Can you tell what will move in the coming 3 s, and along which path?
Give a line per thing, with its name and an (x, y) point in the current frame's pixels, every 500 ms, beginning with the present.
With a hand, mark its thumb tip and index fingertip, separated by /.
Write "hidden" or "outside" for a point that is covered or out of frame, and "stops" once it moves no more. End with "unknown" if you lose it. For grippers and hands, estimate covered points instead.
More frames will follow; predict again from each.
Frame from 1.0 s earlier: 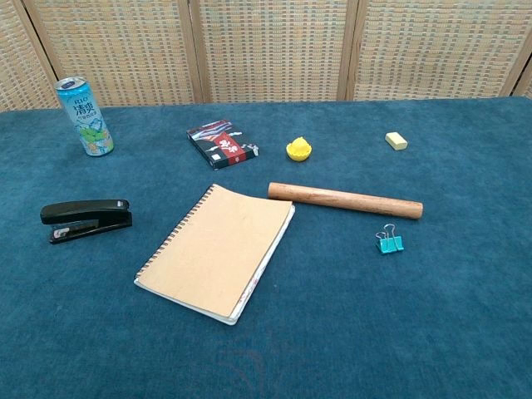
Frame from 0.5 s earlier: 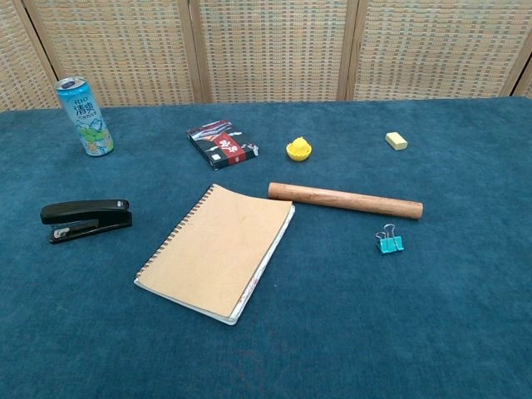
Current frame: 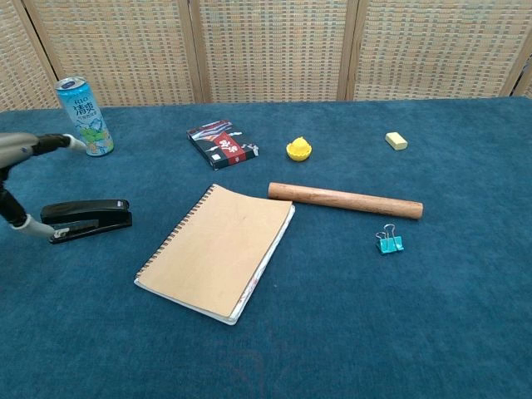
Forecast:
black stapler: (86, 220) (86, 221) (86, 212) (110, 192) (182, 219) (234, 242) (237, 248)
five-fingered robot hand: (54, 234)/(86, 149) (108, 232)/(112, 201) (108, 218)/(106, 194) (128, 205)/(132, 179) (187, 240)/(202, 216) (221, 247)/(256, 213) (192, 209)/(289, 126)

